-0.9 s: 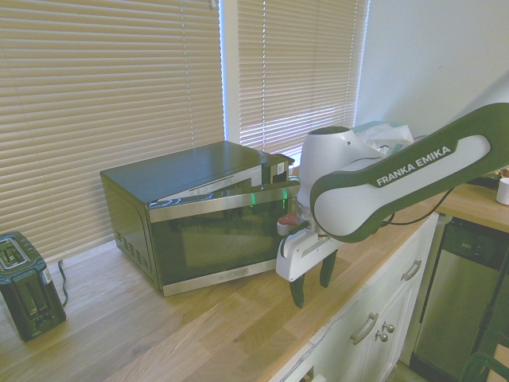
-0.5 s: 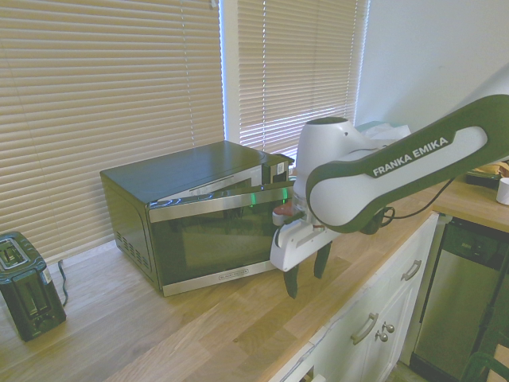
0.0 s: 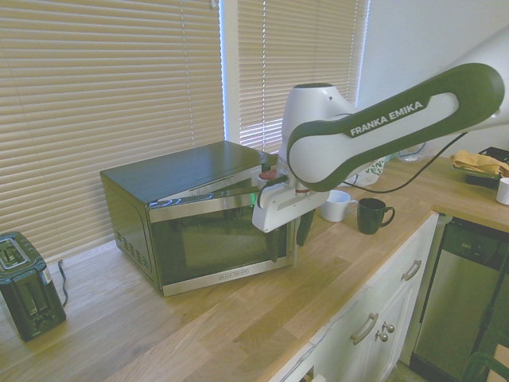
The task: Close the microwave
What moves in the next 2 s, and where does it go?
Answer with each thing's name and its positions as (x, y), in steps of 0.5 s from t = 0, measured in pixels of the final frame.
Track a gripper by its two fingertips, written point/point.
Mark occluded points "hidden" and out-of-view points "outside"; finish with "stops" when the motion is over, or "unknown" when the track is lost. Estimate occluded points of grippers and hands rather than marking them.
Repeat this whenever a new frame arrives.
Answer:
black and silver microwave door: (225, 238) (221, 233) (215, 228) stops
gripper: (299, 242)/(275, 256) (279, 226)/(255, 238) (265, 203)/(242, 213) (260, 199)/(237, 209) (251, 208)/(228, 219)

